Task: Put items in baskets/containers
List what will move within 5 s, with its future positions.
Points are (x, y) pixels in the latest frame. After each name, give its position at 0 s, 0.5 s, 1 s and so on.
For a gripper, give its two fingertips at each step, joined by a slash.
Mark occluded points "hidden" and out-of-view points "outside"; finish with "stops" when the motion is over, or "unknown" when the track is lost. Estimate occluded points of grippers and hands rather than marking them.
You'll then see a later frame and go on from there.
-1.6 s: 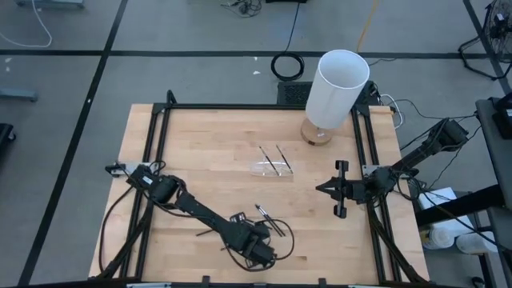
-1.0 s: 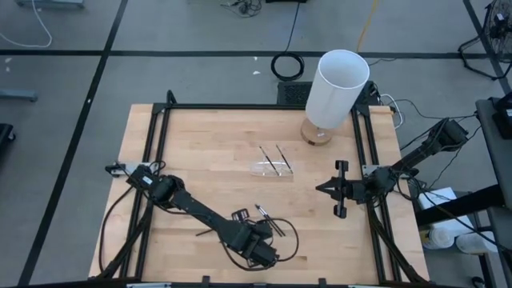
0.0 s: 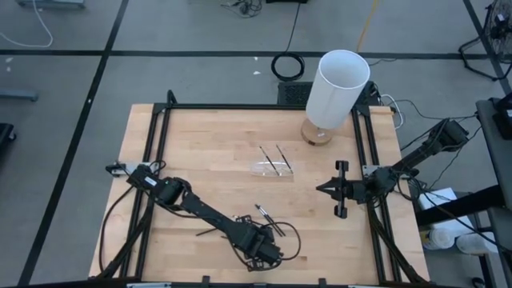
slim black makeup brush: (239, 237) (238, 243) (238, 248) (239, 245) (237, 240) stops
robot's left gripper: (248, 241)/(250, 249) (249, 245)/(250, 250) (250, 249)/(250, 250) (253, 245)/(253, 245) (250, 236)/(250, 237) (243, 226)/(243, 226) (259, 227)/(259, 228) (247, 190)/(247, 190) (224, 170)/(224, 170) (209, 175)/(209, 175) (210, 166)/(210, 167)
robot's right gripper: (317, 188)/(317, 188) (317, 188)/(317, 188) (317, 188)/(317, 188) (317, 188)/(317, 188) (317, 188)/(317, 188) (316, 189)/(316, 189) (315, 190)/(315, 190) (314, 191)/(314, 191) (313, 186)/(313, 186) (306, 180)/(306, 180) (263, 204)/(263, 204)

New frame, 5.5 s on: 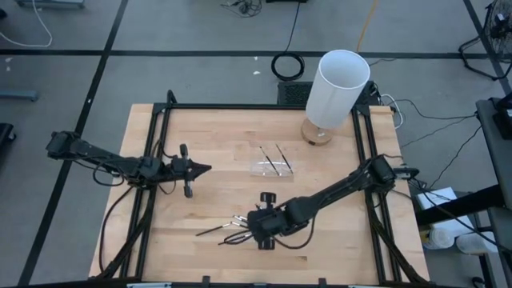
black makeup brush with thin tip: hidden (272, 221) (272, 221) (272, 221) (279, 219) (295, 216) (311, 213) (317, 211) (318, 210) (318, 210) (302, 203)
black makeup brush with rounded tip: (269, 220) (269, 220) (269, 220) (270, 220) (274, 219) (281, 216) (288, 213) stops
robot's right gripper: (254, 220)/(254, 219) (263, 215)/(264, 209) (262, 215)/(264, 210) (262, 214)/(264, 209) (262, 214)/(264, 209) (275, 210)/(277, 205) (323, 206)/(327, 202) (324, 212)/(329, 209) (331, 210)/(335, 207) (333, 207)/(333, 207) (318, 199)/(318, 199)

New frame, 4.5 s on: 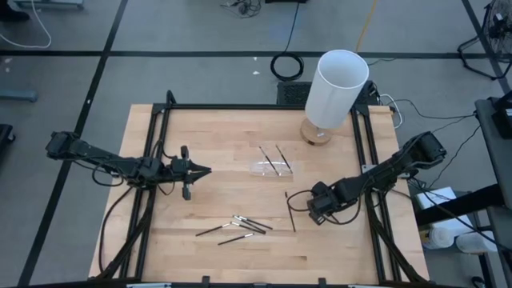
black makeup brush with thin tip: (318, 210) (302, 203) (285, 197) (261, 171) (255, 157) (254, 156) (253, 159) (254, 158) (255, 156) (257, 160) (258, 162)
robot's right gripper: (333, 207)/(333, 207) (318, 199)/(318, 199) (291, 198)/(291, 198) (259, 168)/(259, 168) (252, 151)/(252, 151) (250, 150)/(250, 150) (249, 152)/(249, 152) (251, 151)/(251, 151) (252, 150)/(252, 150) (256, 153)/(256, 153) (254, 157)/(254, 157)

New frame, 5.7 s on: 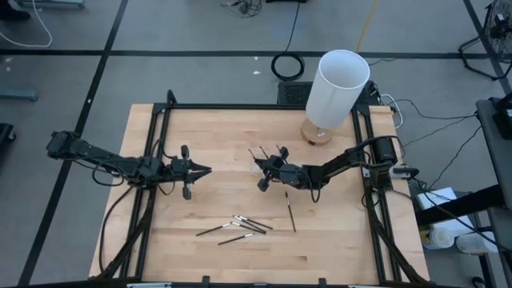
robot's right gripper: (255, 159)/(255, 159) (254, 160)/(255, 158) (253, 159)/(255, 156) (287, 171)/(287, 170) (315, 170)/(315, 170) (314, 170)/(314, 170) (316, 168)/(316, 168) (311, 170)/(311, 170) (309, 169)/(309, 169) (289, 174)/(289, 174) (266, 207)/(266, 207)

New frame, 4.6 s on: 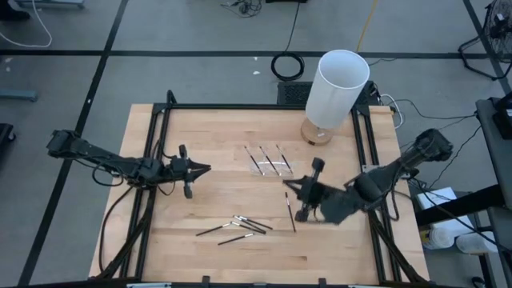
robot's right gripper: (285, 180)/(285, 180) (268, 208)/(268, 208) (291, 205)/(291, 204) (288, 200)/(294, 193) (281, 198)/(289, 190) (281, 198)/(289, 192) (285, 204)/(293, 200) (285, 211)/(292, 206) (300, 216)/(305, 210) (308, 206)/(310, 202) (309, 208)/(309, 207)

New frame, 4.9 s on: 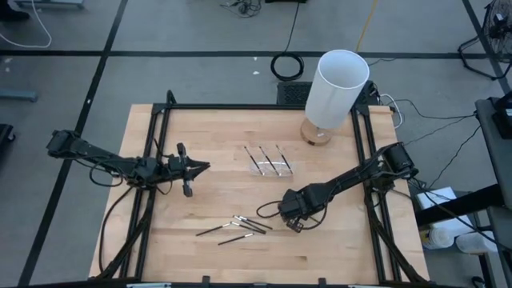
black makeup brush with rounded tip: hidden (297, 201) (275, 205) (260, 191) (258, 184) (260, 184) (261, 176) (261, 160) (266, 156) (273, 157) (272, 157)
robot's right gripper: (309, 208)/(309, 208) (299, 200)/(299, 200) (278, 204)/(278, 204) (252, 189)/(252, 189) (252, 180)/(252, 180) (257, 186)/(257, 186) (260, 152)/(260, 152) (256, 148)/(256, 148) (266, 150)/(266, 150) (270, 151)/(270, 151) (269, 154)/(269, 154)

